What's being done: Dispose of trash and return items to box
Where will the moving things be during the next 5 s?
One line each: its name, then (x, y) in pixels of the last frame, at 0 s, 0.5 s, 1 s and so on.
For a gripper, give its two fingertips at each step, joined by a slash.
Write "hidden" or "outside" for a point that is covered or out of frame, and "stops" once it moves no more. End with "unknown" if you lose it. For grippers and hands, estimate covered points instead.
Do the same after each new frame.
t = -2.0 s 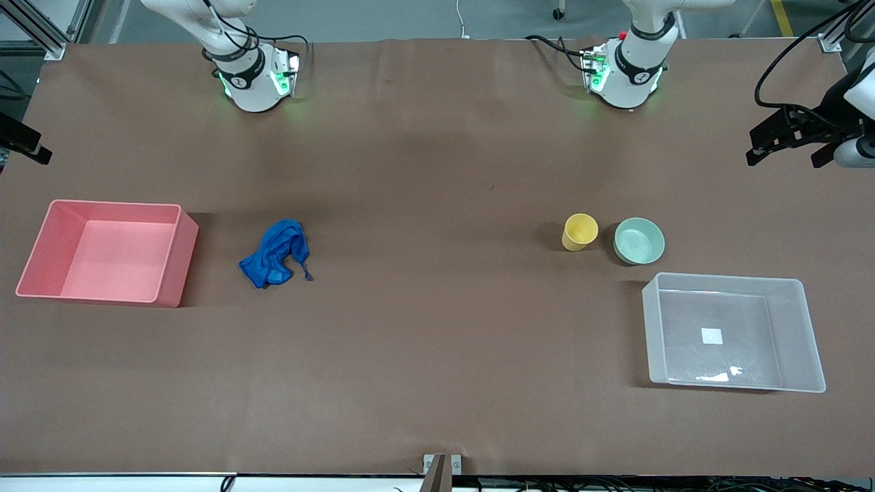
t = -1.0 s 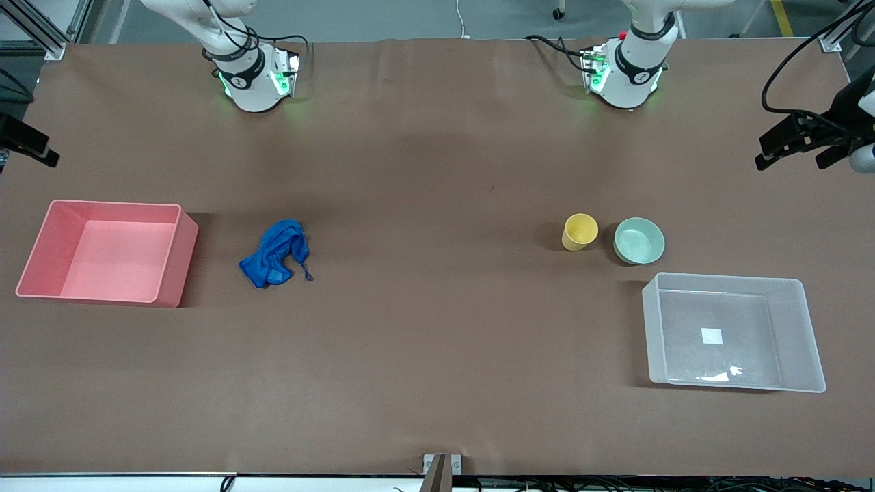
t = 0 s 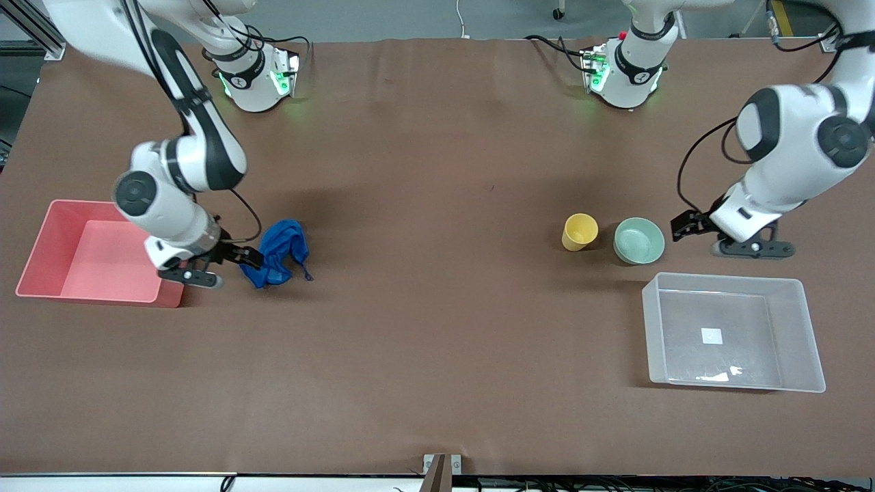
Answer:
blue cloth: (276, 254) (278, 251) (280, 248) (280, 247) (280, 246) (261, 239) (221, 238) (179, 244) (138, 251) stops
green bowl: (638, 241) (638, 241) (638, 241) (638, 239) (659, 229) (695, 280) (703, 313) (699, 315) (695, 316) stops
robot's left gripper: (676, 238)/(718, 240) (650, 244)/(687, 246) (645, 244)/(673, 245) (655, 247)/(658, 247) (680, 233)/(682, 233) (723, 286)/(725, 286) (728, 324)/(729, 324) (718, 320)/(719, 320) (719, 320)/(721, 320) (707, 323)/(719, 325) (749, 315)/(795, 322)
robot's right gripper: (223, 261)/(258, 267) (245, 267)/(277, 272) (250, 257)/(283, 262) (250, 250)/(282, 255) (260, 253)/(282, 257) (259, 249)/(265, 250) (155, 249)/(163, 251) (55, 259)/(64, 260) (114, 261)/(121, 261) (104, 256)/(134, 256) (41, 228)/(89, 232)

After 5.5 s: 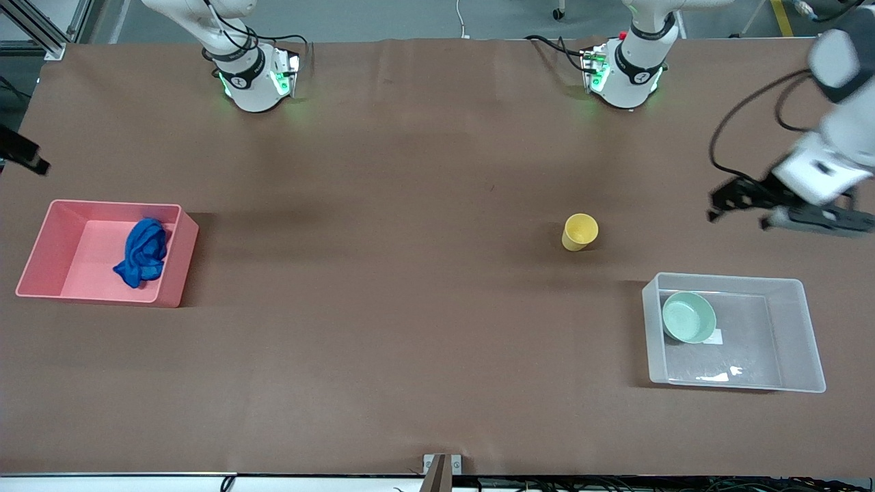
yellow cup: (580, 232) (580, 232) (580, 232) (580, 232) (604, 238) (675, 272) (720, 309) (707, 310) (699, 306) stops
robot's left gripper: (710, 221)/(758, 227) (623, 214)/(665, 220) (579, 228)/(613, 234) (583, 232)/(596, 234) (602, 234)/(603, 234) (704, 273)/(706, 273) (739, 318)/(740, 318) (720, 311)/(723, 312) (711, 307)/(726, 309) (739, 300)/(789, 304) (749, 220)/(806, 223)

